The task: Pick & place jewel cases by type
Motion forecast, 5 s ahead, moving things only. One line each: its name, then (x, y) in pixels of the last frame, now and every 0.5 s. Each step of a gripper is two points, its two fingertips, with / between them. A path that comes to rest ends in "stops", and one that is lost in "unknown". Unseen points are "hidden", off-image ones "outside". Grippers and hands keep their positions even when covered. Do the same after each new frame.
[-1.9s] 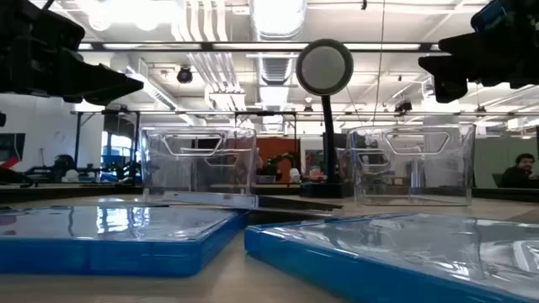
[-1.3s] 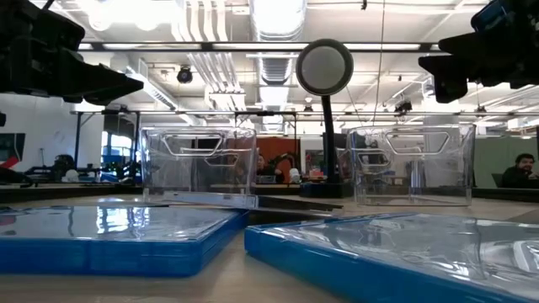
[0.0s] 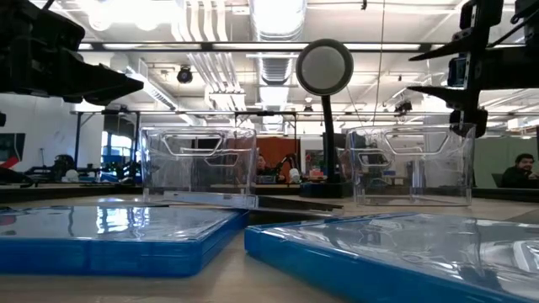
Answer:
clear plastic bin: (199, 166) (199, 166) (199, 166) (199, 166) (199, 166) (199, 166) (210, 166) (229, 166) (237, 166) stops
blue disc case: (414, 254) (414, 254) (414, 254) (414, 254) (414, 254) (405, 255) (395, 256) stops
black slim jewel case: (251, 203) (251, 203) (251, 203) (251, 203) (251, 203) (251, 203) (254, 202) (259, 200) (262, 184) (291, 116) (376, 72)
robot's left gripper: (142, 94)/(129, 91) (143, 71)/(130, 50) (141, 52)/(132, 20) (80, 107)/(79, 70) (90, 123)/(98, 89) (117, 172)/(117, 154) (161, 171)/(160, 165) (184, 205)/(180, 204) (185, 223)/(177, 221) (177, 211)/(168, 207) (139, 142)/(144, 130)
robot's right gripper: (407, 65)/(406, 88) (403, 60)/(404, 83) (409, 18)/(416, 44) (521, 53)/outside (409, 130)/(441, 155) (314, 176)/(343, 206) (298, 194)/(329, 217) (297, 197)/(326, 220) (288, 182)/(312, 202) (296, 101)/(297, 102) (389, 48)/(390, 49)

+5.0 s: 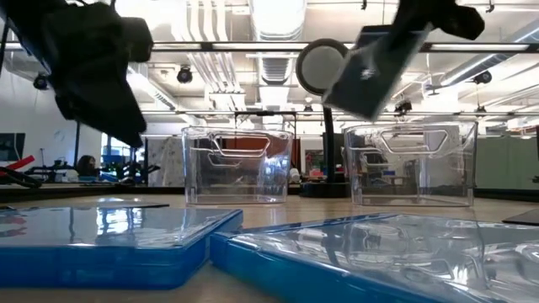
clear plastic bin: (237, 166) (237, 166) (237, 166) (237, 166) (237, 166) (237, 166) (237, 166) (237, 166) (237, 166) (248, 167) (253, 168)
clear plastic bin: (411, 164) (411, 164) (417, 163) (411, 164) (408, 164) (408, 164) (408, 164) (408, 164) (399, 165) stops
black slim jewel case: (376, 72) (406, 106) (403, 140) (399, 158) (398, 185) (398, 198) (398, 198) (398, 198) (392, 197) stops
black slim jewel case: (531, 218) (531, 218) (531, 218) (531, 218) (531, 218) (531, 218) (531, 218) (524, 217) (446, 211) (424, 210) (424, 210)
robot's left gripper: (139, 142)/(144, 130) (144, 129)/(153, 112) (141, 131)/(152, 113) (140, 130)/(150, 112) (138, 132)/(146, 116) (133, 135)/(139, 119) (143, 139)/(142, 122) (145, 143)/(144, 126) (203, 112)/(210, 89) (271, 146)/(284, 127) (264, 162)/(278, 158)
robot's right gripper: (389, 48)/(390, 49) (416, 82)/(416, 83) (407, 113)/(407, 115) (409, 131)/(411, 132) (406, 114)/(413, 103) (474, 103)/(487, 111) outside outside outside (500, 183)/outside (482, 199)/(536, 214)

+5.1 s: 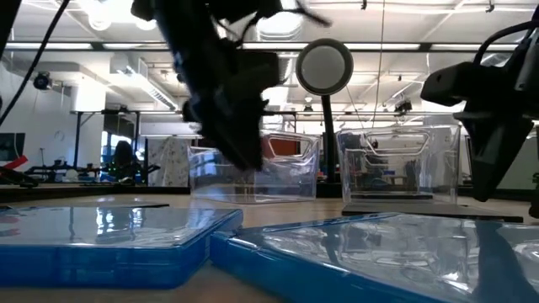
clear plastic bin: (254, 168) (254, 168) (254, 168) (280, 167) stops
black slim jewel case: (424, 210) (424, 210) (424, 210) (424, 210) (424, 210) (424, 210) (424, 210) (425, 210) (406, 196) (384, 173) (377, 161)
robot's left gripper: (244, 164)/(258, 165) (159, 143)/(180, 137) (171, 165)/(189, 155) (211, 147)/(227, 140) (201, 113)/(215, 102) (235, 137)/(251, 119) (292, 182)/(310, 181) (324, 218)/(341, 223) (290, 241)/(301, 251) stops
robot's right gripper: (482, 200)/(535, 215) (480, 202)/(530, 218) (479, 203)/(530, 219) (485, 205)/(537, 222) (507, 208)/outside (489, 203)/outside (460, 193)/(506, 213) (448, 203)/(493, 223) (421, 148)/(458, 173) (375, 96)/(402, 127) (383, 123)/(403, 142)

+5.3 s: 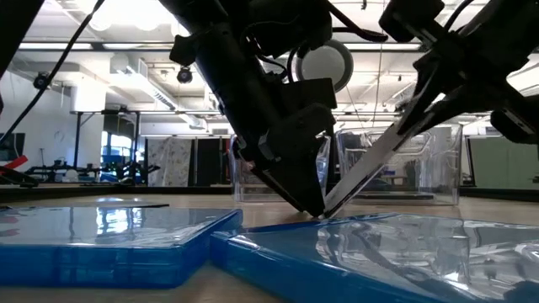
blue disc case: (391, 257) (409, 258) (428, 259) stops
black slim jewel case: (375, 158) (389, 122) (403, 86) (396, 110) (394, 151) (393, 183) (392, 193) stops
black slim jewel case: (109, 205) (109, 205) (109, 205) (109, 205) (109, 205) (109, 205) (109, 205) (114, 206) (121, 206) (128, 207) (128, 207)
robot's left gripper: (290, 225)/(303, 235) (248, 172)/(259, 178) (236, 132)/(251, 132) (223, 138)/(241, 136) (217, 119)/(234, 113) (204, 123)/(219, 121) (135, 137)/(147, 139) (71, 178)/(85, 179) (77, 205)/(92, 203) (159, 210)/(179, 195) (116, 181)/(129, 171)
robot's right gripper: (399, 136)/(400, 136) (454, 63)/(454, 63) (435, 50)/(435, 50) (418, 84)/(418, 84) (416, 132)/(416, 133) (390, 108)/(398, 100) (380, 75)/(397, 84) (337, 12)/(349, 45) (300, 64)/(319, 96) (248, 95)/(276, 126) (252, 98)/(280, 128)

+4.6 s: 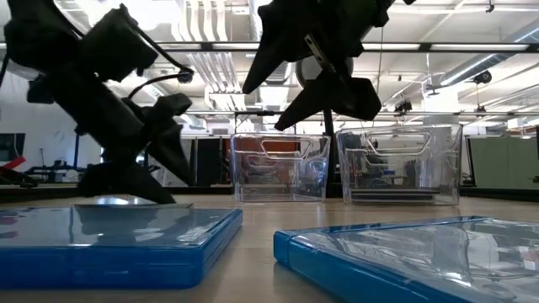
black slim jewel case: (128, 207) (128, 207) (128, 207) (135, 207) (123, 179) (140, 200) (145, 207) (157, 208) (175, 211) (181, 211) (191, 211)
robot's left gripper: (175, 201)/(193, 184) (83, 180)/(95, 174) (46, 210)/(66, 199) (68, 211)/(89, 197) (49, 227)/(61, 220) (40, 232)/(50, 226) (45, 230)/(66, 221) (92, 220)/(114, 205) (141, 185)/(158, 159) (153, 184)/(171, 164) (122, 206)/(140, 189)
robot's right gripper: (248, 95)/(275, 126) (253, 100)/(281, 130) (216, 154)/(248, 182) (172, 190)/(206, 214) (160, 133)/(190, 164) (200, 153)/(232, 176) (185, 143)/(218, 169) (186, 179)/(221, 204) (229, 205)/(262, 221) (236, 197)/(269, 214) (205, 187)/(240, 207)

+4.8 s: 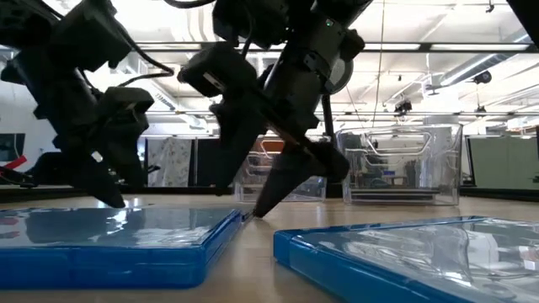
clear plastic bin: (280, 167) (280, 167) (280, 167) (280, 167) (280, 167) (280, 167) (280, 167) (267, 168) stops
blue disc case: (109, 244) (108, 247) (106, 249) (106, 249) (106, 249) (106, 249) (106, 257) stops
black slim jewel case: (184, 211) (201, 212) (215, 212) (213, 212) (211, 211) (208, 211) (180, 209) (153, 207) (147, 207) (161, 208) (171, 209)
robot's left gripper: (116, 208)/(135, 193) (130, 215)/(149, 197) (174, 166)/(187, 136) (167, 173)/(181, 156) (188, 186)/(201, 171) (205, 203)/(217, 187) (159, 220)/(170, 204) (121, 205)/(130, 192) (110, 209)/(127, 191) (136, 212)/(151, 196) (172, 155)/(183, 123)
robot's right gripper: (221, 195)/(256, 214) (198, 181)/(231, 202) (220, 193)/(251, 211) (194, 124)/(222, 150) (219, 161)/(257, 186) (236, 201)/(280, 223) (221, 206)/(257, 222) (198, 174)/(226, 190) (193, 171)/(225, 191) (188, 169)/(219, 190) (221, 200)/(258, 216)

